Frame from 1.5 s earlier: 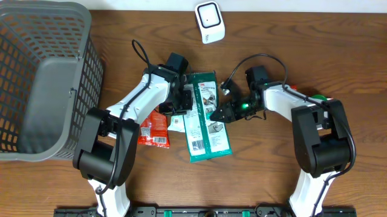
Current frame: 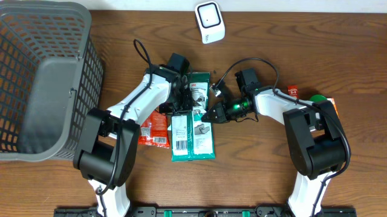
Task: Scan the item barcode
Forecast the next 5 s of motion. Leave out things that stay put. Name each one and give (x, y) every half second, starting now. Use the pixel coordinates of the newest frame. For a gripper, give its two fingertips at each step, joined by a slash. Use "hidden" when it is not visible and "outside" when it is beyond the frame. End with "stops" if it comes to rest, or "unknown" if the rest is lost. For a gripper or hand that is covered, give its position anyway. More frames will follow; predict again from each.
green and white 3M package: (192, 116) (195, 115) (198, 114) (200, 113) (202, 113) (203, 111) (205, 109) (207, 107) (219, 97) (233, 61) (230, 30)
robot's left gripper: (180, 114)/(187, 113) (175, 109)/(186, 108) (176, 114)/(185, 114) (179, 115)/(182, 115) (181, 114)/(182, 114) (185, 113)/(186, 113) (185, 112)/(186, 112) (182, 108)/(185, 107) (149, 92)/(166, 91) (128, 89)/(155, 86) (127, 89)/(154, 85)
robot's right gripper: (203, 120)/(203, 120) (210, 117)/(210, 117) (210, 117)/(210, 117) (209, 117)/(209, 117) (208, 116)/(209, 116) (206, 114)/(209, 114) (204, 117)/(206, 117) (206, 116)/(206, 116) (220, 107)/(220, 107) (237, 64)/(237, 64) (222, 27)/(222, 27)

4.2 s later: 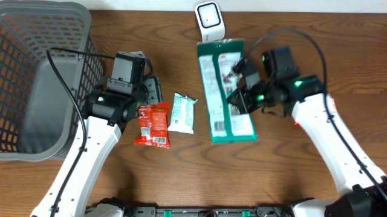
green and white 3M package: (226, 92) (238, 40) (226, 24) (213, 8) (208, 3) (206, 5) (205, 7) (209, 8) (214, 10) (250, 5) (282, 48)
robot's right gripper: (229, 99)/(229, 99) (239, 47)/(239, 47) (209, 15)/(209, 15) outside (188, 2)/(188, 2) (192, 15)/(192, 15) (189, 19)/(189, 19) (193, 13)/(193, 13) (194, 13)/(194, 13) outside (283, 54)/(283, 54)

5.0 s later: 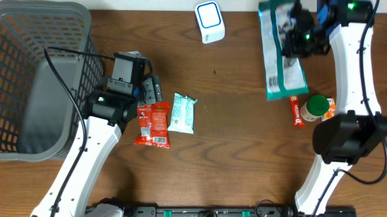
green and white 3M package: (282, 48) (279, 68) (276, 80) (276, 80) (284, 83) (302, 91) (305, 93) stops
pale teal wipes pack: (183, 113) (183, 113) (183, 113) (183, 113) (183, 113) (183, 113) (183, 113) (183, 113) (183, 113) (183, 113) (201, 105)
green-lidded jar: (314, 108) (314, 108) (314, 108) (314, 108) hidden hidden hidden (328, 116) stops
robot's right gripper: (283, 54)/(283, 54) (282, 81)/(291, 81) (280, 72)/(290, 73) (248, 79)/(248, 79) (263, 90)/(263, 90) (282, 92)/(282, 92) (252, 84)/(263, 84) (195, 95)/(214, 93) (181, 105)/(195, 105) (181, 110)/(193, 109) (186, 108)/(186, 108)

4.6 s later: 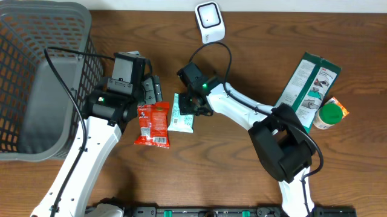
pale teal wipes pack: (183, 113) (205, 103) (228, 94) (241, 92) (243, 98) (236, 105) (233, 108) stops
robot's right gripper: (181, 110)/(192, 110) (191, 108)/(191, 108) (236, 92)/(236, 92) (245, 91)/(245, 91) (243, 93)/(243, 93) (232, 100)/(234, 99) (212, 114)/(221, 107) (220, 103)/(221, 103) (230, 110)/(230, 110) (220, 117)/(227, 114) (222, 106)/(241, 102)

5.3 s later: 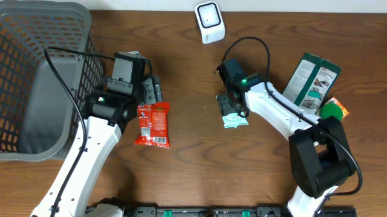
pale teal wipes pack: (233, 108) (234, 107) (234, 105) (229, 62) (223, 12) (210, 8) (226, 18) (248, 29) (269, 40) (286, 79) (297, 102)
robot's right gripper: (225, 108)/(244, 104) (225, 111)/(239, 109) (234, 108)/(237, 108) (216, 62)/(220, 62) outside (208, 4)/(210, 4) (209, 4)/(212, 5) (209, 10)/(212, 10) (263, 31)/(267, 32) (284, 83)/(288, 83) (296, 105)/(310, 104)

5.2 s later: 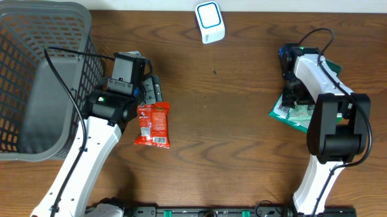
red snack packet: (153, 125) (153, 125) (153, 125) (153, 125) (153, 125) (154, 125) (155, 124) (174, 125) (180, 126) stops
robot's left gripper: (127, 89)/(154, 85) (127, 89)/(154, 85) (127, 89)/(154, 85) (127, 89)/(154, 85) (125, 103)/(152, 100) (134, 121)/(144, 121) (137, 126)/(150, 125) (160, 127)/(170, 125) (167, 118)/(178, 117) (164, 134)/(169, 134) (156, 141)/(161, 141)
robot's right gripper: (296, 106)/(318, 106) (298, 100)/(300, 101) (301, 109)/(301, 109) (266, 97)/(273, 99) (222, 106)/(240, 105) (219, 107)/(236, 105) stops

